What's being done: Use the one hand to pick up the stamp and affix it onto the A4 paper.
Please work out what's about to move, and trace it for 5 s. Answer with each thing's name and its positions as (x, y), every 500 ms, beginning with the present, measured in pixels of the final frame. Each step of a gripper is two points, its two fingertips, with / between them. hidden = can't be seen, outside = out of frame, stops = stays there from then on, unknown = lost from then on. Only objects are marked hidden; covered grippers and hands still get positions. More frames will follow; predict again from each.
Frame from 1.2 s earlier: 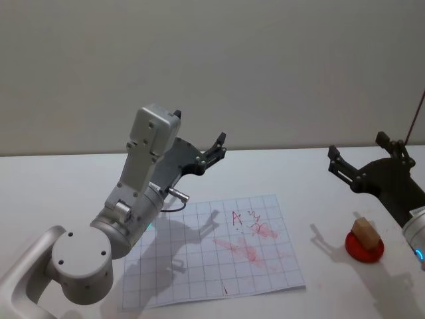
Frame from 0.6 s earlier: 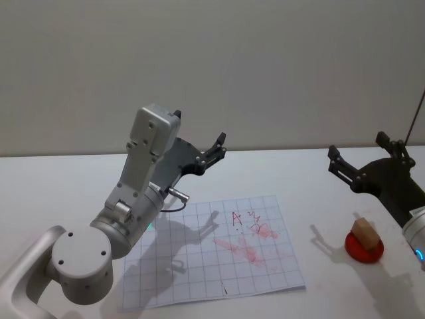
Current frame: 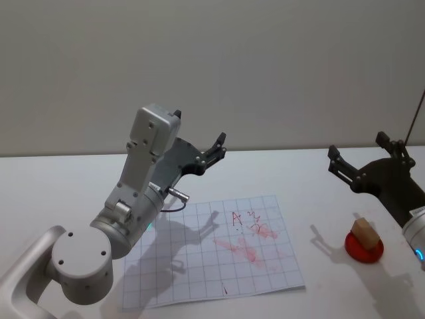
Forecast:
wooden stamp: (365, 234) (365, 234) (365, 234) (365, 234) (365, 234) (365, 234) (365, 234) (360, 230) (341, 206) (310, 200) (277, 217)
robot's right gripper: (332, 152)/(376, 139) (344, 168)/(390, 155) (373, 210)/(419, 199) (371, 231)/(415, 219) (356, 245)/(397, 230) (351, 247)/(384, 234) (358, 244)/(372, 238) (360, 243)/(369, 239) (345, 217)/(354, 213) (307, 207)/(315, 201) (274, 227)/(281, 222)

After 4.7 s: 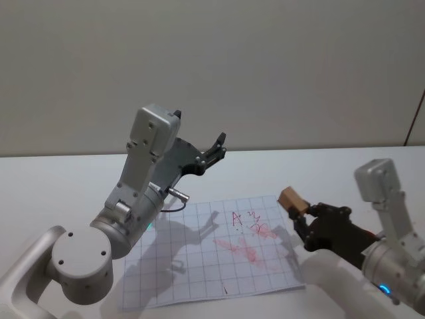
wooden stamp: (294, 203) (266, 226) (258, 233) (273, 206) (287, 179) (336, 193) (365, 222) (380, 234) (373, 235) (364, 233) (363, 235)
robot's right gripper: (292, 214)/(299, 209) (264, 236)/(271, 231) (257, 244)/(264, 239) (251, 225)/(259, 220) (276, 187)/(284, 183) (337, 204)/(345, 200) (364, 234)/(373, 230) (380, 245)/(388, 241) (369, 245)/(378, 241) (360, 242)/(370, 236) (348, 245)/(375, 230)

